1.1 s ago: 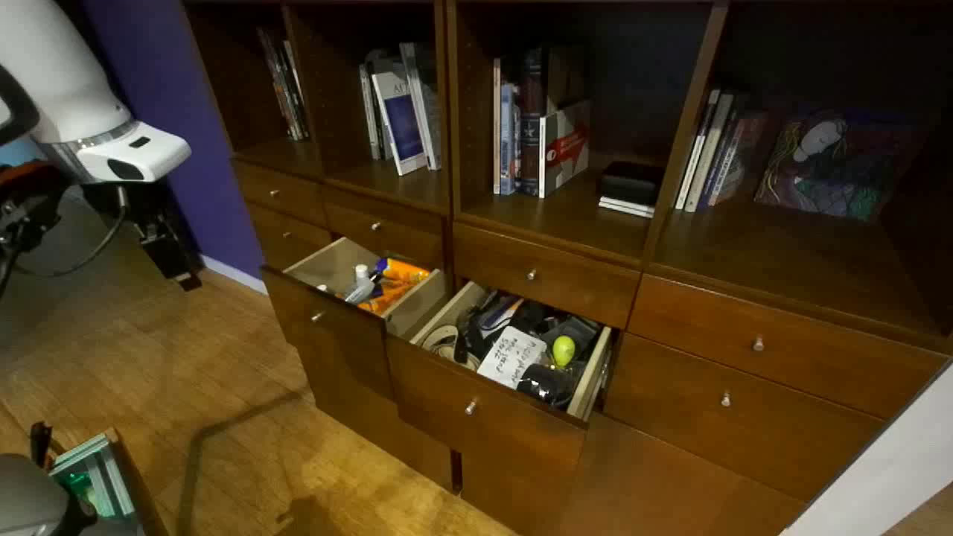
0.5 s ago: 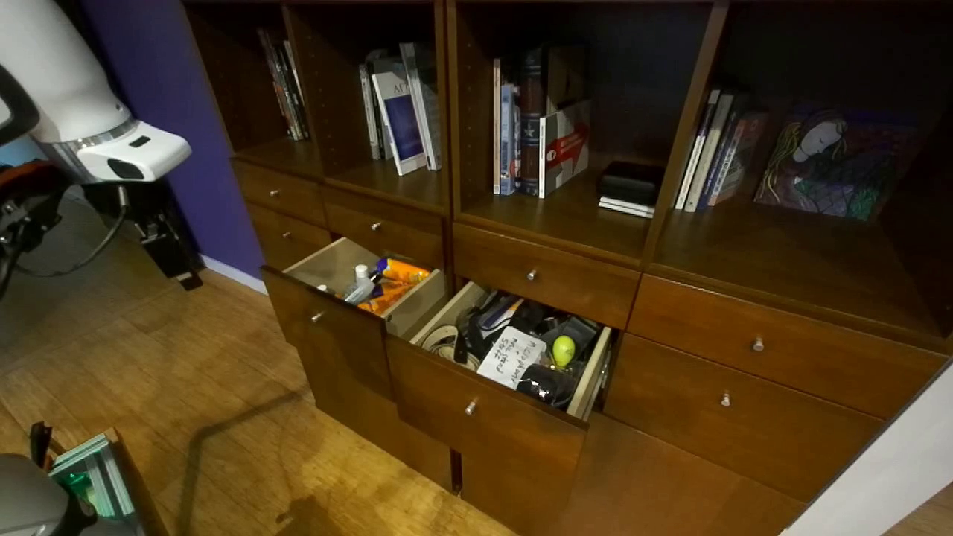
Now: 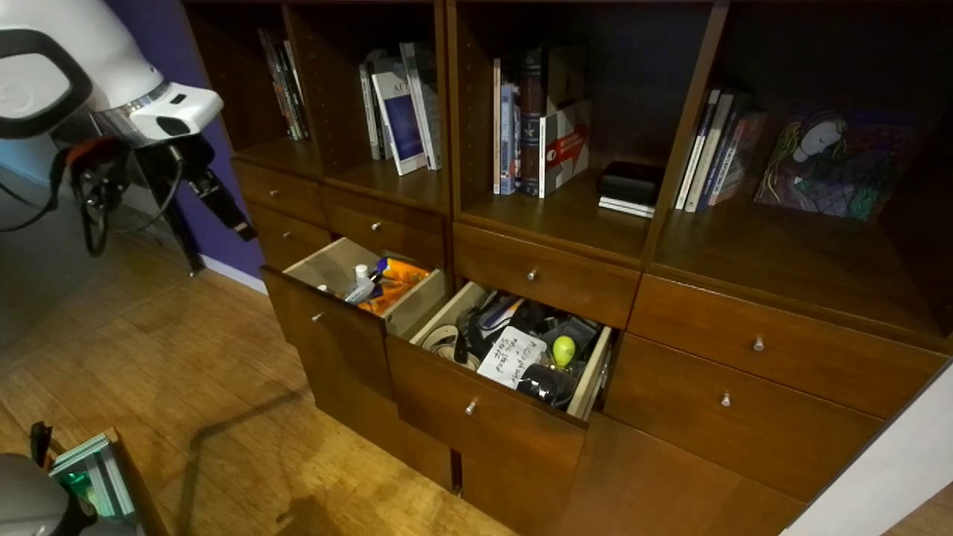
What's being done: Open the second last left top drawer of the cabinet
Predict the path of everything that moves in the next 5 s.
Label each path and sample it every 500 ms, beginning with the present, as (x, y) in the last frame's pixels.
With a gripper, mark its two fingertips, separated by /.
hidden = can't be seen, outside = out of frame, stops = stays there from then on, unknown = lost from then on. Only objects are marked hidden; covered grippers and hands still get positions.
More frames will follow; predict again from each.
wooden drawer with metal knob: (384, 226) (384, 226) (384, 226) (384, 226) (384, 226) (384, 226) (384, 226) (384, 226) (380, 231) (374, 238) (357, 247)
gripper: (254, 236)/(238, 213) (318, 217)/(293, 203) (352, 226)/(325, 214) (363, 229)/(336, 217) (367, 232)/(340, 220) (375, 230)/(354, 222) (382, 231)/(367, 225) (378, 229)/(374, 228) (376, 231)/(371, 229) (347, 248)/(342, 246) (315, 267)/(310, 265)

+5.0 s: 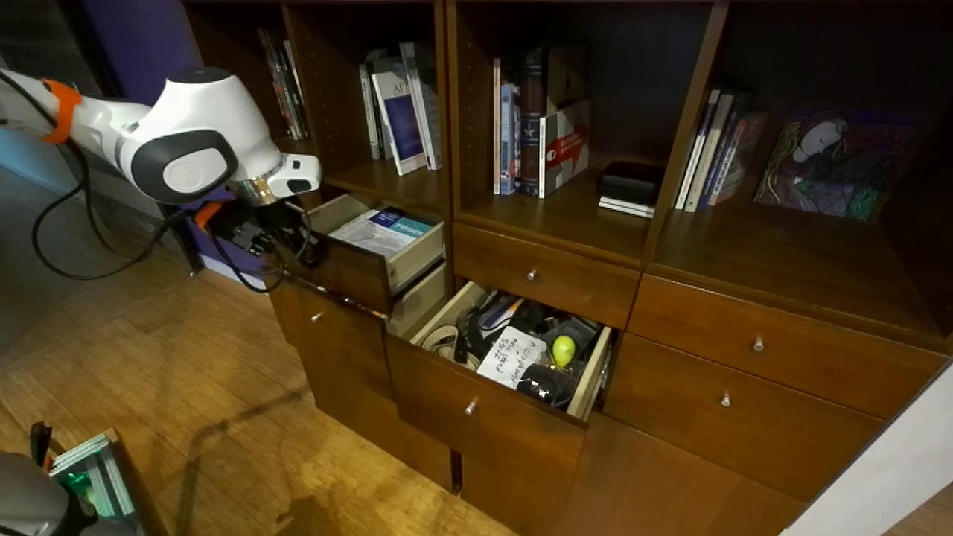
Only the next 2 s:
gripper: (315, 267)/(310, 265) (307, 282)/(296, 277) (307, 287)/(280, 273) (287, 244)/(257, 226) (271, 211)/(244, 192)

